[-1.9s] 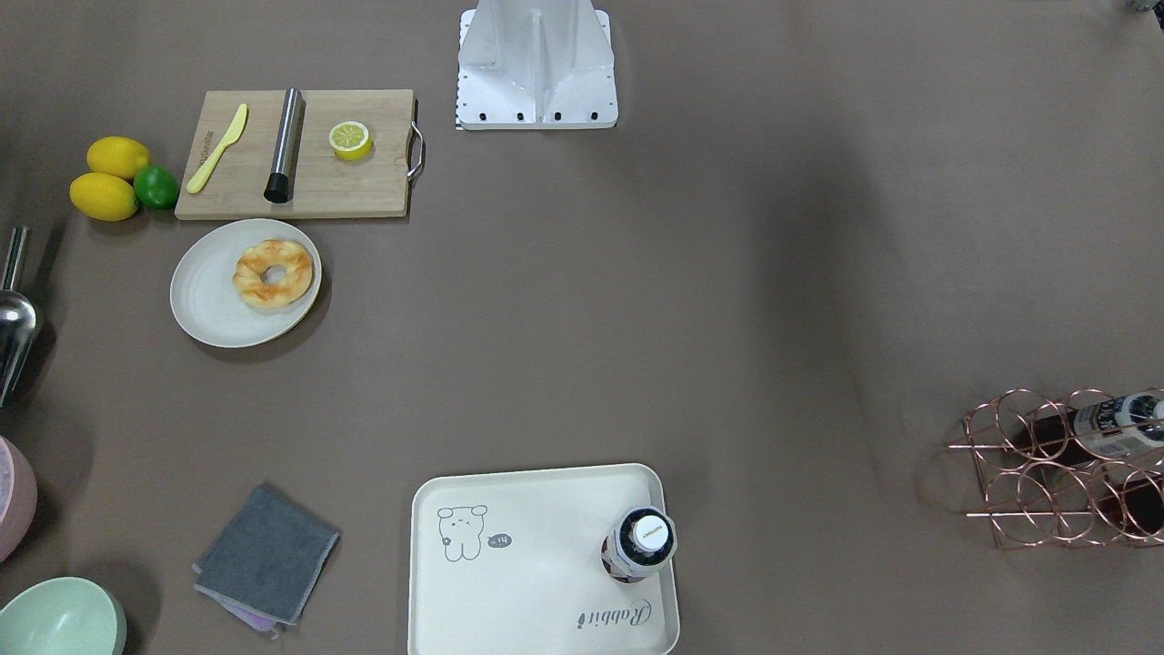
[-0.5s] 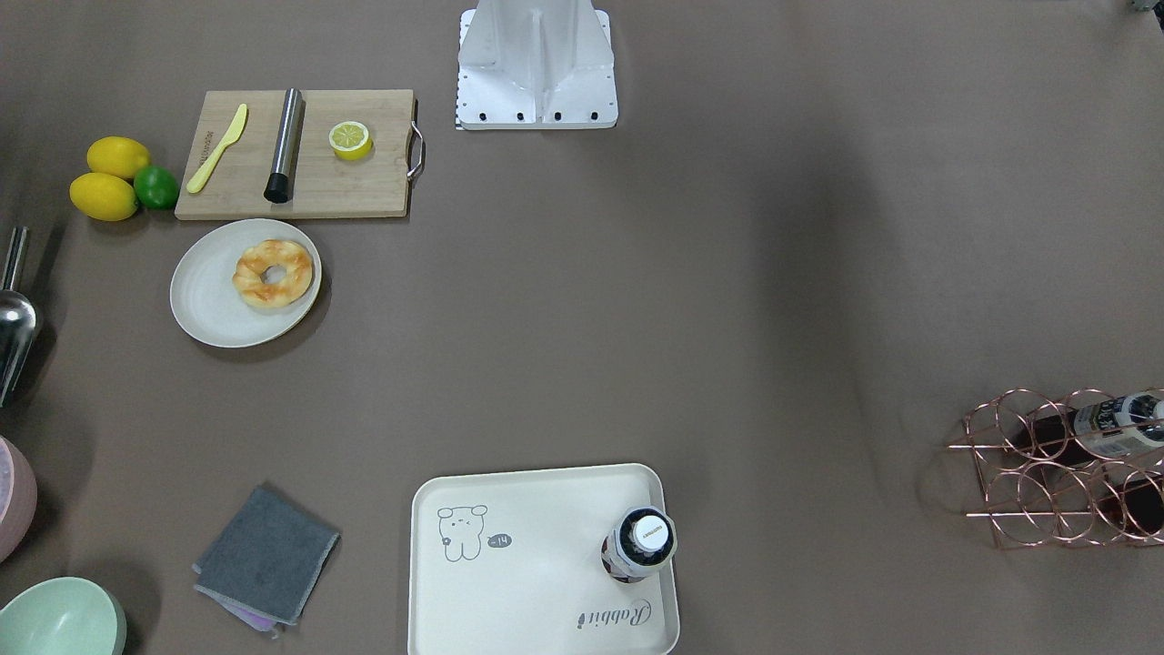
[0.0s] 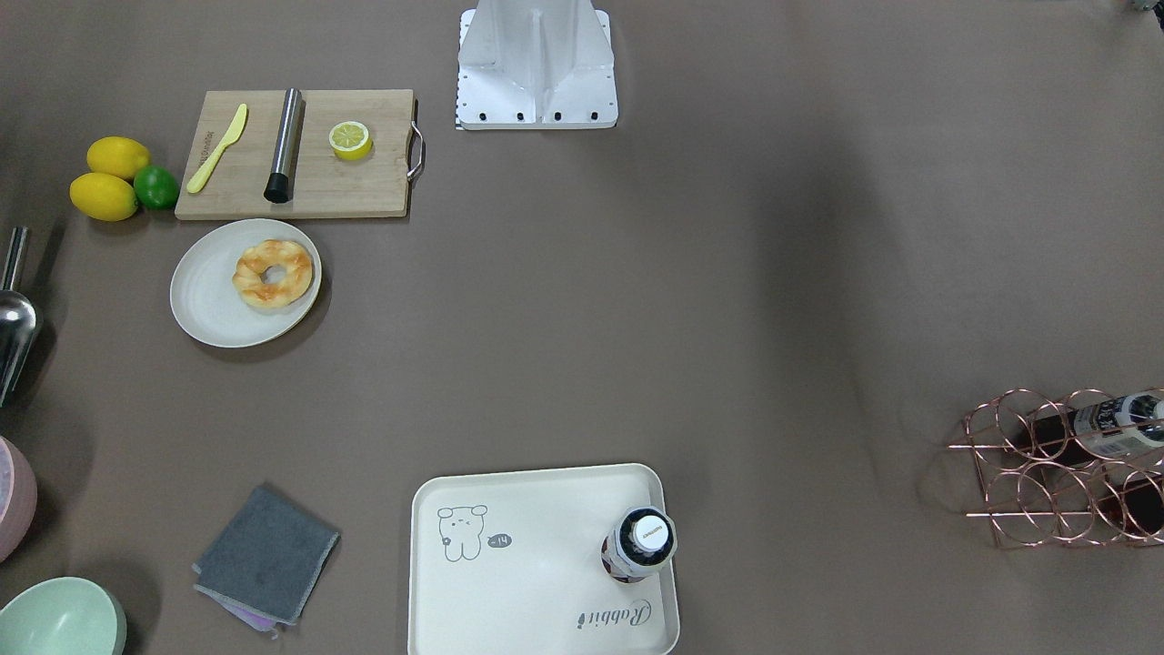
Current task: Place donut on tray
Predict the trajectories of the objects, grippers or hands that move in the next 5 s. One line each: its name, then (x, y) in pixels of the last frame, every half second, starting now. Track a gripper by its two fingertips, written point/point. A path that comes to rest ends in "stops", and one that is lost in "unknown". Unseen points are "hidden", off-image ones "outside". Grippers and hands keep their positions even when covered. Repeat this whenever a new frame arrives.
golden glazed donut: (273, 273) (273, 273) (273, 273) (273, 273) (273, 273) (273, 273) (273, 273) (273, 273) (277, 282) (283, 294) (288, 306)

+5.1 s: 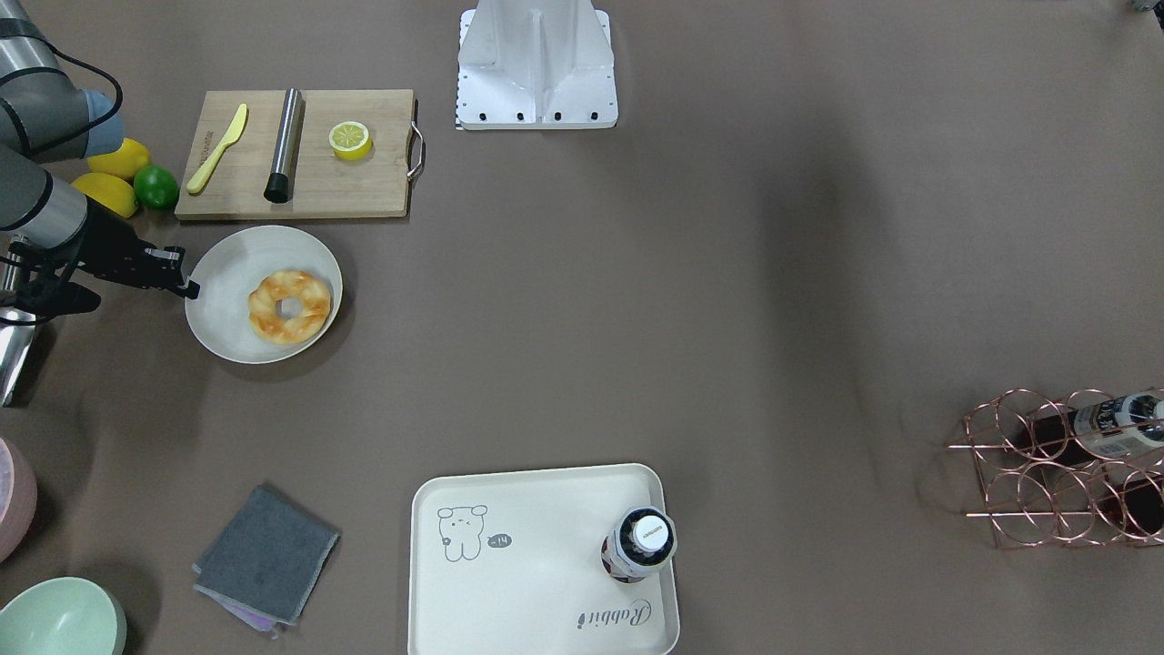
white round plate: (264, 295) (309, 350) (354, 405) (387, 446) (437, 502) (496, 570) (502, 574) stops
golden glazed donut: (289, 307) (334, 364) (379, 421) (414, 463) (461, 523) (516, 594) stops
black robot gripper: (198, 291)/(195, 291) (240, 342)/(236, 341) (281, 392)/(276, 391) (313, 429)/(307, 427) (370, 476)/(364, 474) (439, 531)/(432, 529) (451, 539)/(442, 536) (460, 544)/(448, 538) (440, 543)/(428, 535) (364, 528)/(355, 520) outside

